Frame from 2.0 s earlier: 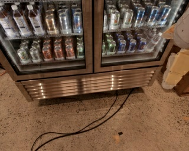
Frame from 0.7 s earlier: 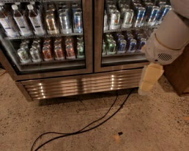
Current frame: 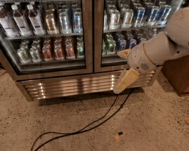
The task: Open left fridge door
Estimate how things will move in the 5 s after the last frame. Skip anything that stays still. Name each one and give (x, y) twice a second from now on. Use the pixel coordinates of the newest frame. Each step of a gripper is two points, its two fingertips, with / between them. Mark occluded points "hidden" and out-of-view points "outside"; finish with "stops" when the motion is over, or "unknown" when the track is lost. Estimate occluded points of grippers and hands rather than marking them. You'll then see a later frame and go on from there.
glass fridge door with steel frame: (47, 38) (47, 38) (47, 38) (47, 38) (47, 38) (47, 38) (47, 38) (47, 38) (47, 38) (45, 42) (43, 45)
robot gripper: (118, 54)/(116, 92) (111, 55)/(111, 90) (106, 53)/(108, 87) (104, 50)/(108, 84) (104, 50)/(109, 84) (105, 47)/(105, 82) (104, 43)/(104, 80) (103, 37)/(103, 76) (103, 30)/(102, 72) stops

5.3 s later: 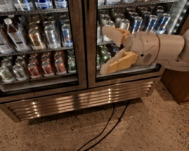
glass fridge door with steel frame: (42, 48) (45, 51) (48, 54) (49, 59) (52, 61) (45, 63) (43, 64) stops
robot gripper: (104, 30)/(102, 72) (104, 30)/(102, 72) (104, 30)/(102, 72) (101, 32)/(102, 73) (104, 38)/(103, 76) (99, 39)/(102, 74) (97, 40)/(102, 74) (95, 38)/(96, 80) (94, 38)/(95, 82) (92, 37)/(91, 82) (92, 37)/(90, 82)

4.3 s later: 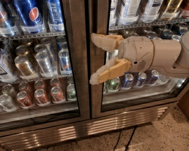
glass fridge door with steel frame: (43, 64) (43, 64) (43, 64) (49, 62) (55, 60) (55, 59) (55, 58) (54, 58) (53, 56) (52, 53) (50, 51)
robot gripper: (92, 37)/(92, 82) (92, 37)/(91, 82) (89, 34)/(85, 79) (91, 31)/(81, 75) (94, 31)/(80, 70) (94, 31)/(78, 63) (93, 30)/(80, 51) (89, 31)/(81, 43) (84, 34)/(81, 44) (81, 37)/(80, 45) (79, 40)/(79, 44)

